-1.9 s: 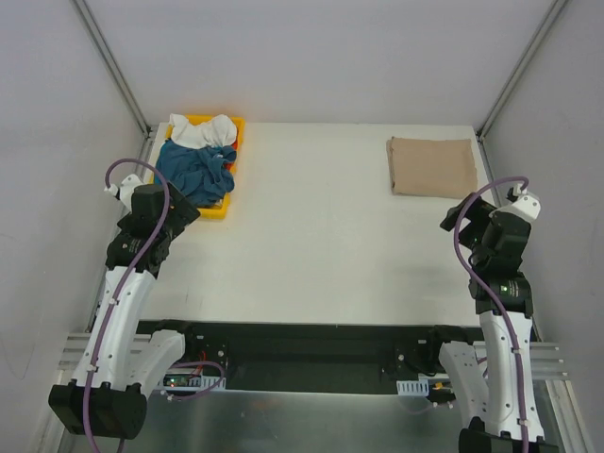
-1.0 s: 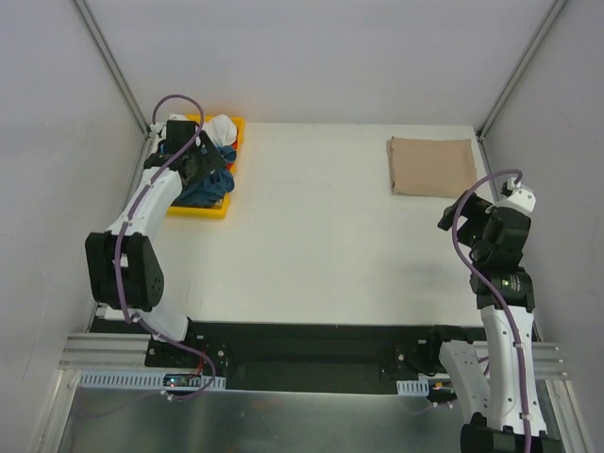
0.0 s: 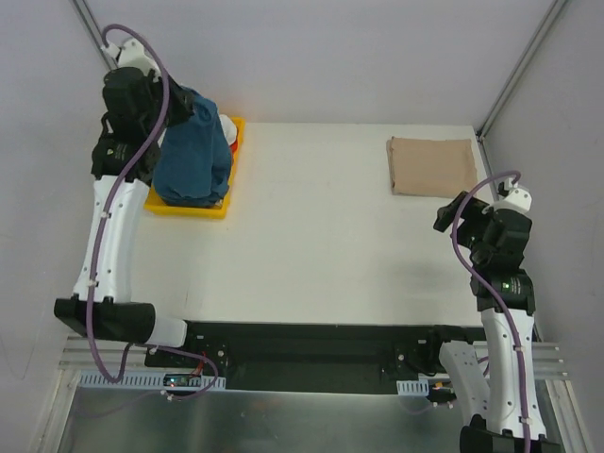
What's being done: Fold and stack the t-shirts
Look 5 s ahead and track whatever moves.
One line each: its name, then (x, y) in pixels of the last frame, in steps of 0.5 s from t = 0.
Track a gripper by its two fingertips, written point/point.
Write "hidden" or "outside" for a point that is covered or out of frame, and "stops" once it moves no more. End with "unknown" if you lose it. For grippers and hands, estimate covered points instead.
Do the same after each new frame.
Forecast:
dark blue t-shirt: (193, 154) (275, 158) (358, 169) (368, 199) (321, 230) (297, 247) (296, 247) (299, 242) (312, 209) (341, 216) (373, 238)
robot's left gripper: (192, 95)/(193, 95) (281, 52)/(282, 53) (397, 74)/(397, 75) (350, 113)/(351, 113) (240, 195)/(241, 196) (236, 199)/(237, 199) (229, 201)/(230, 201) (222, 202)/(223, 202) (199, 184)/(200, 184) (193, 187)/(193, 188) (247, 153)/(249, 153)
robot's right gripper: (441, 209)/(473, 223) (439, 209)/(472, 222) (441, 212)/(473, 225) (441, 213)/(474, 228) (429, 214)/(459, 231) (384, 195)/(409, 207) (365, 208)/(380, 215) (373, 210)/(373, 210) (435, 149)/(435, 149) (549, 173)/(550, 173) (525, 162)/(525, 162)

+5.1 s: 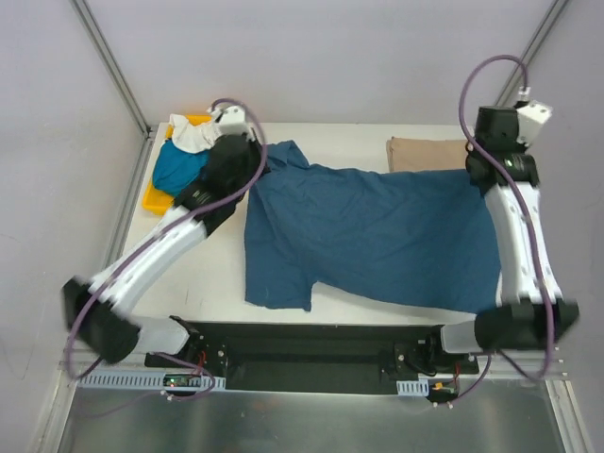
dark blue t-shirt: (372, 232) (336, 220) (336, 220) (336, 220) (336, 220) (336, 220) (336, 220) (336, 220) (336, 220) (336, 220) (332, 214)
robot's left gripper: (258, 148)/(261, 147) (258, 165)/(288, 158) (250, 225)/(279, 217) (213, 280)/(239, 262) (215, 282)/(227, 272) (230, 271)/(230, 270) (230, 269)/(231, 269) (230, 269)/(230, 269) (229, 269)/(230, 269) (228, 268)/(229, 267) (226, 249)/(227, 248)
robot's right gripper: (502, 164)/(503, 164) (445, 183)/(476, 198) (400, 233)/(430, 246) (400, 247)/(431, 260) (405, 247)/(436, 259) (419, 255)/(452, 271) (420, 284)/(448, 304) (416, 304)/(430, 312) (418, 307)/(427, 311) (418, 303)/(418, 303) (418, 264)/(418, 264)

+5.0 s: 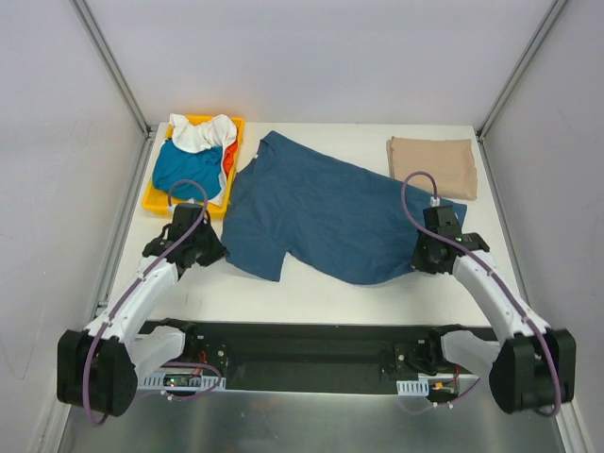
dark blue t-shirt: (332, 214) (327, 200) (324, 206) (313, 220) (320, 249) (337, 254) (347, 249) (348, 254) (349, 259) stops
robot's left gripper: (226, 252)/(227, 251) (221, 194)/(221, 194) (183, 114)/(183, 114) (44, 95)/(45, 96) (204, 25)/(205, 25) (274, 140)/(275, 140) (278, 141)/(279, 141) (280, 168)/(281, 168) (269, 190)/(269, 189) (271, 217)/(271, 217) (266, 255)/(279, 251)
robot's right gripper: (416, 267)/(416, 267) (444, 225)/(444, 225) (514, 165)/(514, 165) outside (502, 136)/(502, 136) (457, 190)/(457, 190) (454, 177)/(454, 177) (462, 181)/(462, 181) (467, 177)/(467, 177) (469, 181)/(469, 181) (469, 206)/(471, 206)

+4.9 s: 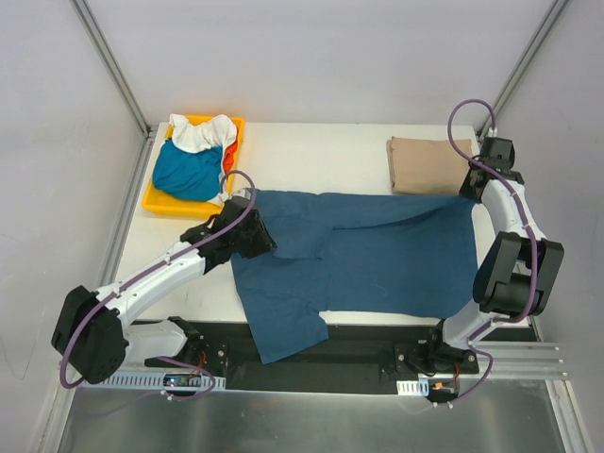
robot's left gripper: (270, 248)/(275, 245) (260, 252)/(290, 245) (265, 224)/(290, 212) (274, 229)/(297, 218) (273, 231)/(297, 220) (273, 231)/(296, 220) (271, 230)/(294, 218) (270, 234)/(294, 223) (269, 234)/(293, 224) (277, 223)/(301, 212) (279, 208)/(303, 198)
robot's right gripper: (470, 196)/(471, 196) (451, 212)/(481, 225) (345, 225)/(368, 231) (316, 247)/(330, 250) (316, 254)/(325, 255) (319, 257)/(319, 257) (326, 262)/(326, 262) (332, 261)/(334, 261) (340, 236)/(370, 242) (384, 224)/(411, 236) (394, 214)/(420, 228)

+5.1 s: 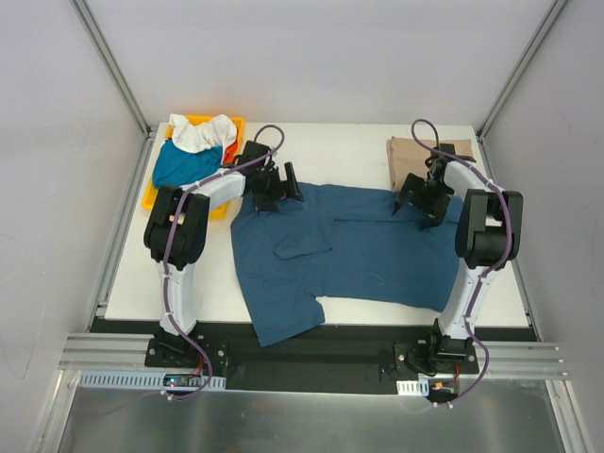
dark blue t-shirt: (346, 251) (346, 251) (346, 251) (346, 251) (348, 249) (348, 248) (348, 247) (348, 246) (349, 246) (351, 244) (352, 238)
robot's left gripper: (278, 208)/(303, 199) (274, 220)/(301, 216) (254, 334)/(282, 330) (261, 345)/(272, 344) (268, 331)/(269, 331) (272, 322)/(273, 322) (271, 313)/(272, 313) (270, 309)/(271, 309) (272, 304)/(273, 304) (281, 283)/(282, 282) (279, 258)/(280, 258)
robot's right gripper: (395, 214)/(421, 228) (417, 215)/(446, 230) (426, 225)/(455, 242) (432, 233)/(459, 253) (437, 259)/(456, 287) (436, 288)/(449, 321) (450, 291)/(460, 321) (458, 300)/(465, 320) (463, 306)/(465, 312) (460, 297)/(460, 297) (464, 269)/(464, 269)

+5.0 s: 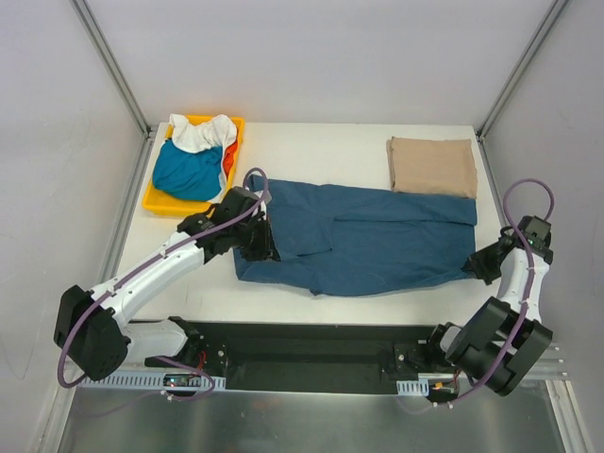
dark blue t-shirt: (352, 238) (352, 231) (353, 225) (353, 224) (353, 224) (353, 224) (351, 218) (345, 234) (337, 234) stops
robot's left gripper: (279, 258)/(280, 258) (272, 225)/(273, 225) (273, 199)/(274, 199) (271, 187)/(272, 187) (256, 184)/(284, 178) (277, 208)/(305, 202) (282, 201)/(307, 191) (304, 168)/(324, 155) (318, 152)/(330, 135) (317, 143)/(331, 127) (281, 152)/(302, 143)
robot's right gripper: (464, 269)/(464, 269) (464, 247)/(464, 247) (464, 230)/(464, 230) (466, 229)/(466, 229) (461, 215)/(482, 238) (420, 200)/(449, 212) (400, 207)/(426, 218) (376, 251)/(403, 263) (317, 270)/(344, 270) (321, 244)/(350, 239) (326, 263)/(354, 259)

